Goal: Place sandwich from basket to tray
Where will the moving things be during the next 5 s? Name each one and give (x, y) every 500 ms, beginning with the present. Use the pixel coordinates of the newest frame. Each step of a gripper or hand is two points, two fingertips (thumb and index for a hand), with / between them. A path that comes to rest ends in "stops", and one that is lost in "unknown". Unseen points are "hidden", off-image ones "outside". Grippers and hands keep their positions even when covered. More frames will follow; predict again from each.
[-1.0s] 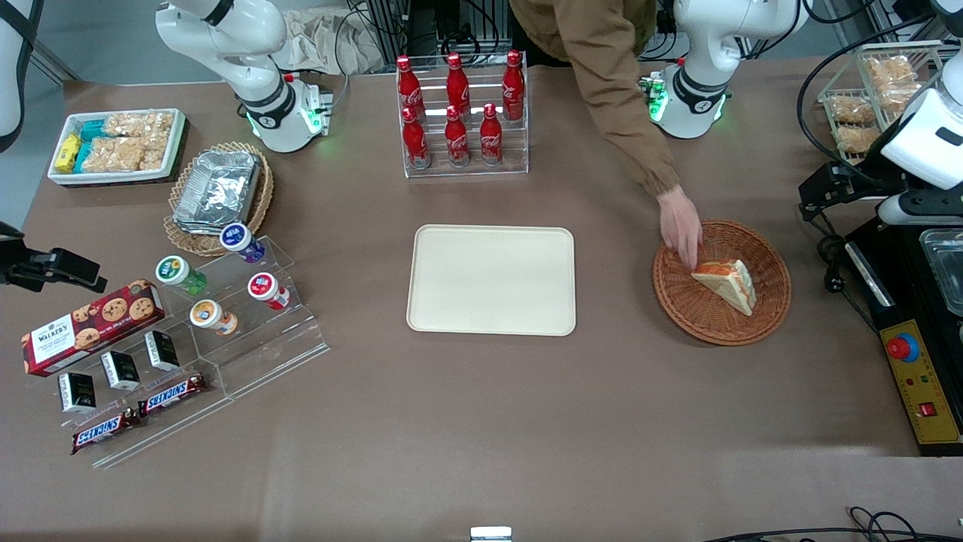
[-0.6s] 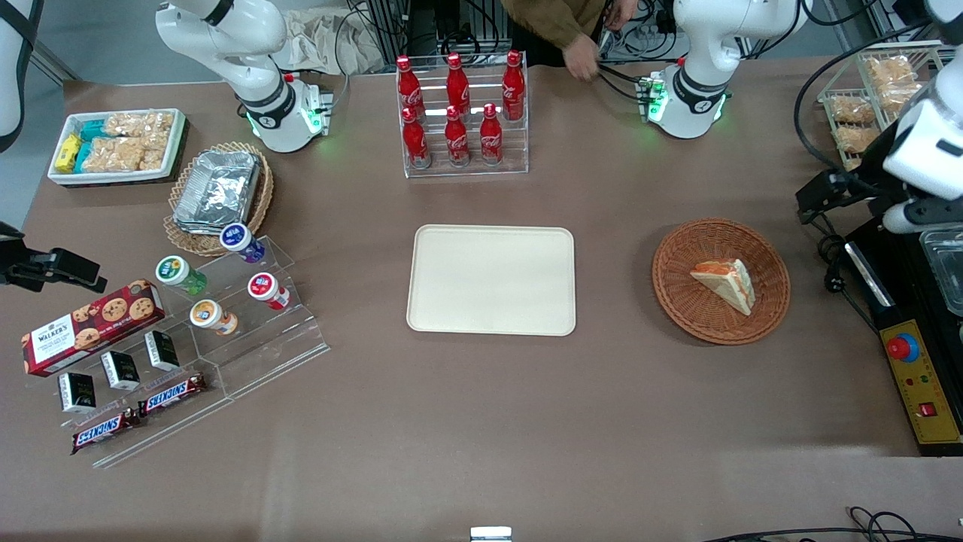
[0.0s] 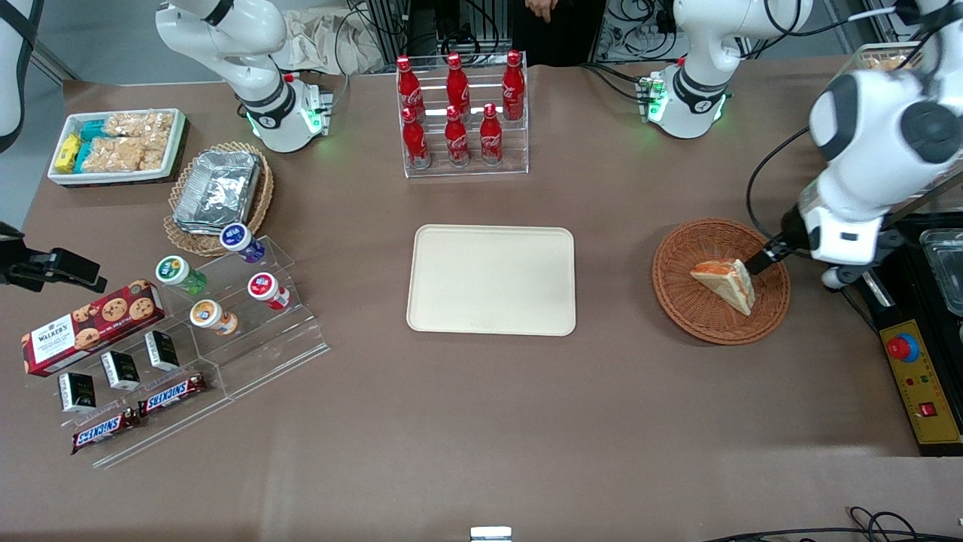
human hand on the left: (554, 8)/(548, 23) outside outside outside outside (512, 26)/(506, 39) (490, 28)/(483, 43) (461, 11)/(455, 23) (487, 5)/(478, 15) outside outside
human hand on the right: outside outside outside outside outside (501, 18)/(494, 36) (476, 23)/(462, 41) outside outside outside outside
gripper: (752, 270)/(787, 244) (737, 278)/(760, 252) (725, 290)/(743, 263) (726, 292)/(742, 266) (749, 273)/(770, 239) (793, 243)/(820, 203) (750, 287)/(771, 253) (726, 298)/(745, 265) (719, 299)/(737, 267) (717, 297)/(732, 271) (726, 291)/(727, 288)

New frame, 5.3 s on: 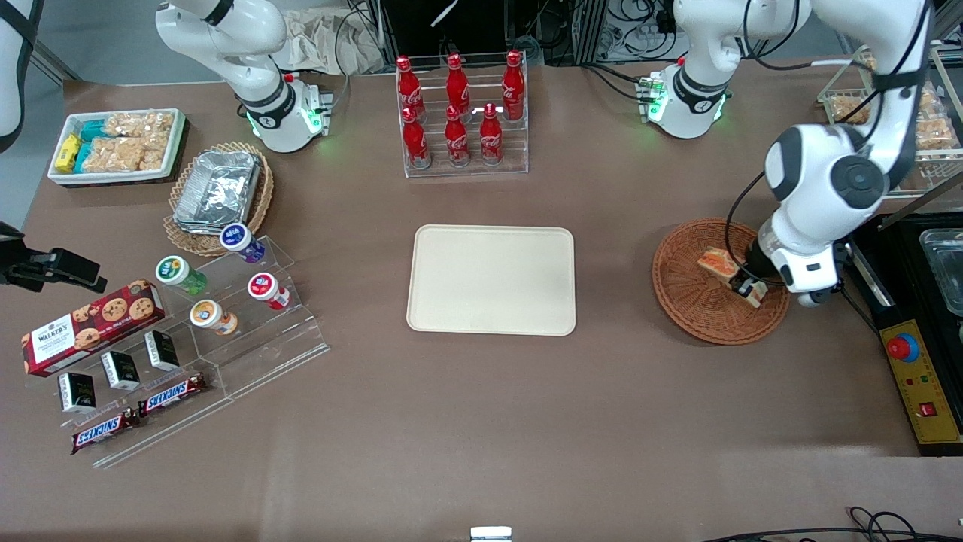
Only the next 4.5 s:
wrapped triangular sandwich: (734, 275) (728, 261) (659, 268) (572, 288) (539, 299) (542, 296) stops
human hand on the left: outside outside outside outside outside outside outside outside (476, 27)/(466, 35) (519, 45)/(512, 57)
gripper: (736, 284)/(736, 284) (740, 269)/(740, 269) (646, 248)/(646, 248) (540, 277)/(540, 277) (521, 280)/(521, 280) (524, 274)/(525, 274) (512, 274)/(541, 277) (515, 273)/(563, 268) (611, 258)/(667, 244) (772, 219)/(842, 221)

